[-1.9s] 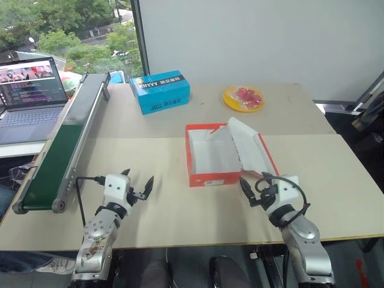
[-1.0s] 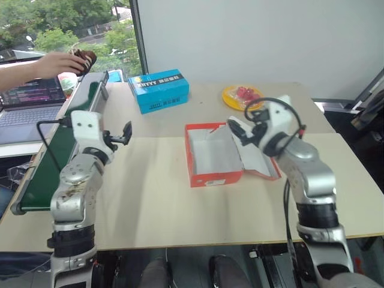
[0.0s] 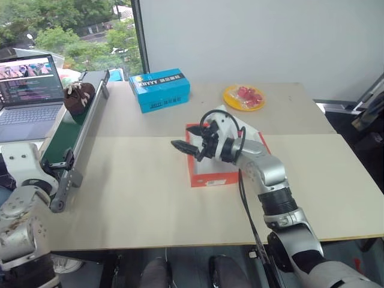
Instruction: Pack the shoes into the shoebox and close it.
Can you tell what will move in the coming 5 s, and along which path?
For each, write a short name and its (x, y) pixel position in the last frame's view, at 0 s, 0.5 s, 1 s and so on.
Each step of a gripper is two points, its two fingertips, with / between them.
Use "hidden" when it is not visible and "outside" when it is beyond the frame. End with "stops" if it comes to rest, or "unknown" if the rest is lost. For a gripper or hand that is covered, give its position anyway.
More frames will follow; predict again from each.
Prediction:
brown shoe with white laces: (79, 98) (68, 115) (58, 135) (68, 133) (119, 117) (179, 115) (204, 111) (205, 105) (210, 111) (217, 148) (223, 153)
left gripper: (35, 146)/(70, 149) (27, 152)/(60, 154) (37, 151)/(65, 154) (53, 143)/(76, 147) (104, 127)/(125, 132) (162, 125)/(182, 130) (186, 120)/(206, 126) (186, 117)/(207, 122) (183, 119)/(206, 127) (172, 131)/(193, 143) (173, 131)/(194, 141)
right gripper: (171, 142)/(186, 129) (173, 153)/(188, 137) (178, 153)/(192, 137) (182, 151)/(196, 135) (191, 132)/(203, 124) (206, 109)/(214, 109) (215, 97)/(220, 101) (222, 94)/(225, 99) (224, 99)/(227, 103) (221, 128)/(224, 127) (225, 137)/(229, 132)

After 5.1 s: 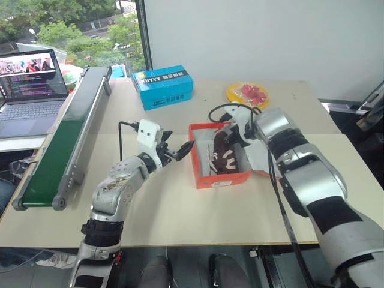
brown shoe with white laces: (224, 154) (231, 158) (233, 161) (236, 161) (233, 163) (235, 163) (235, 163) (235, 162) (235, 162) (233, 161) (230, 160)
brown shoe with white laces: hidden hidden hidden (94, 67) (84, 80) (79, 95) (72, 111) (67, 121) (62, 131) (109, 117) (186, 110)
red shoebox with hinged lid: (232, 154) (238, 157) (244, 159) stops
left gripper: (173, 131)/(194, 141) (173, 139)/(194, 146) (170, 139)/(192, 147) (146, 134)/(169, 140) (102, 135)/(130, 138) (54, 137)/(85, 141) (47, 121)/(75, 125) (50, 123)/(72, 127) (53, 124)/(70, 129) (101, 110)/(113, 114) (178, 104)/(187, 107)
right gripper: (226, 139)/(230, 133) (231, 143)/(235, 137) (233, 151)/(235, 140) (219, 123)/(236, 112) (188, 136)/(204, 124) (163, 149)/(177, 132) (163, 154)/(176, 136) (166, 155)/(180, 138) (170, 157)/(184, 139) (182, 127)/(195, 124) (203, 85)/(211, 101)

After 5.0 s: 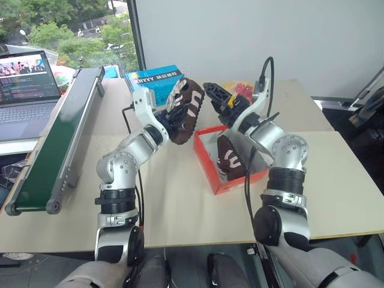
brown shoe with white laces: (230, 160) (232, 160) (233, 160) (233, 160) (234, 160) (234, 160) (234, 160) (240, 163) (247, 165) (248, 163) (241, 155)
brown shoe with white laces: (186, 110) (193, 108) (202, 108) (203, 104) (227, 125) (225, 142) (220, 151) (221, 164) (231, 167) (230, 164) (220, 151)
red shoebox with hinged lid: (244, 157) (244, 157) (244, 157) (244, 157) (244, 157) (244, 157) (244, 157) (244, 158) (250, 161) (251, 158) (242, 151)
left gripper: (178, 104)/(187, 107) (186, 102)/(196, 104) (193, 102)/(204, 103) (188, 98)/(203, 95) (154, 110)/(173, 113) (152, 109)/(170, 105) (148, 103)/(162, 96) (146, 101)/(160, 95) (148, 103)/(162, 97) (150, 107)/(166, 104) (178, 133)/(195, 141)
right gripper: (203, 85)/(211, 101) (206, 88)/(213, 103) (206, 89)/(210, 100) (209, 88)/(212, 94) (228, 108)/(230, 111) (224, 125)/(226, 128) (216, 135)/(219, 138) (216, 153)/(219, 149) (225, 156)/(228, 152) (219, 155)/(232, 146) (227, 125)/(237, 121)

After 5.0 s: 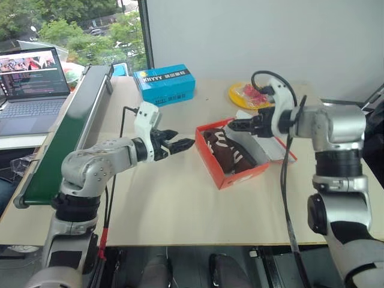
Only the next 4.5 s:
red shoebox with hinged lid: (242, 151) (240, 149) (238, 149) (247, 135) (242, 131) (233, 148) (234, 149) stops
left gripper: (178, 133)/(195, 141) (194, 141)/(206, 157) (187, 131)/(198, 148) (179, 126)/(191, 144) (178, 124)/(190, 142) (177, 124)/(189, 142) (173, 132)/(185, 150) (167, 141)/(181, 156) (155, 149)/(171, 162) (141, 161)/(160, 169)
right gripper: (227, 125)/(237, 121) (274, 146)/(282, 142) (272, 183)/(284, 181) (273, 160)/(286, 151) (274, 139)/(286, 123) (252, 145)/(248, 127) (225, 149)/(231, 136) (229, 151)/(238, 144) (250, 158)/(266, 153) (272, 164)/(297, 164)

